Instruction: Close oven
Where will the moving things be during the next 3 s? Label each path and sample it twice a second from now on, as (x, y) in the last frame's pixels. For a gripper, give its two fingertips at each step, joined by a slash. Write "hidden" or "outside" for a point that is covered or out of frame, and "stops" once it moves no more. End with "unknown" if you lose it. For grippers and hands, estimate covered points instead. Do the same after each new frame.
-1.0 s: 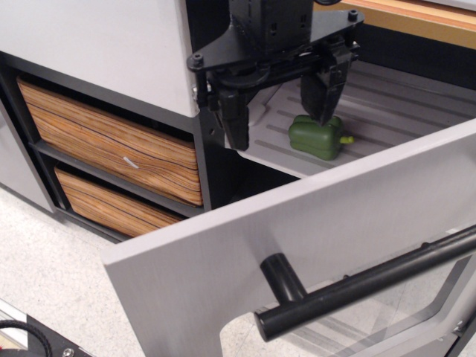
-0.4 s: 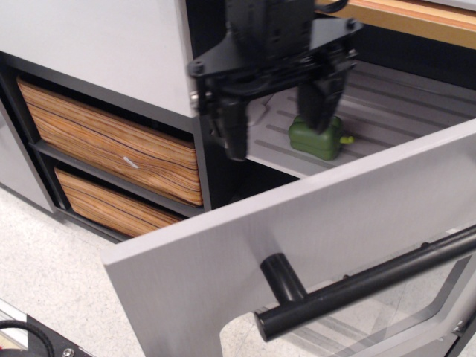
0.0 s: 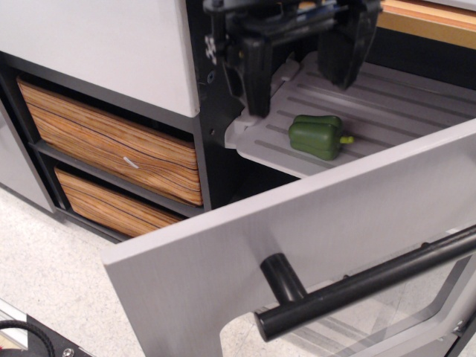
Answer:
gray oven door with black handle: (320, 271) (320, 271) (320, 271) (317, 262) (305, 212) (325, 167) (335, 154)
black robot gripper: (260, 115)/(342, 88) (282, 143)/(386, 109) (317, 195)/(424, 159) (330, 249)/(429, 217) (302, 173)/(382, 141) (280, 174)/(364, 148) (296, 208)/(364, 191)

